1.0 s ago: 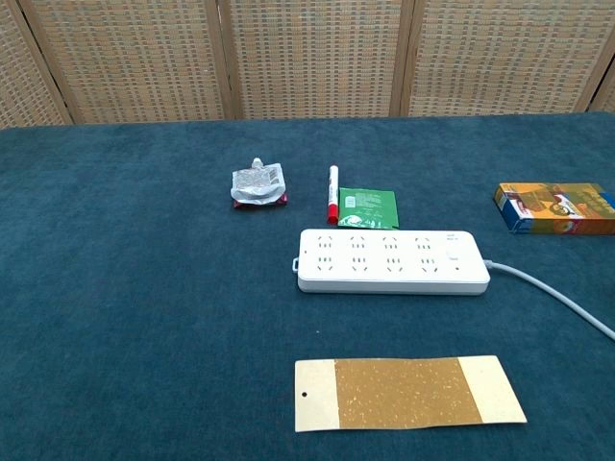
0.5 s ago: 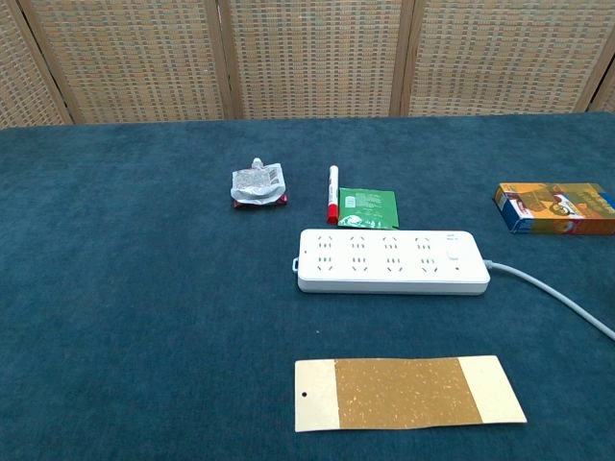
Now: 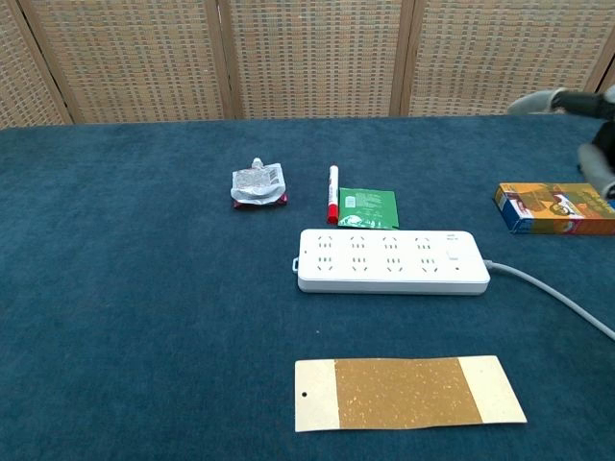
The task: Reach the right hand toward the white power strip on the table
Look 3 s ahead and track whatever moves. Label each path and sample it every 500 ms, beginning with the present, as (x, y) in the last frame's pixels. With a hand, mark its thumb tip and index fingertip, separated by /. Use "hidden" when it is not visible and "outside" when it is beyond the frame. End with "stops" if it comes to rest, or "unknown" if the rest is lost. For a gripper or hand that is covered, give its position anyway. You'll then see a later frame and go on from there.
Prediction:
right robot hand: (583, 148)/(509, 110) (501, 207)/(449, 206) (503, 238)/(457, 239) (499, 246)/(454, 247) (496, 254)/(452, 254) (491, 255)/(448, 254) (527, 109)/(465, 109)

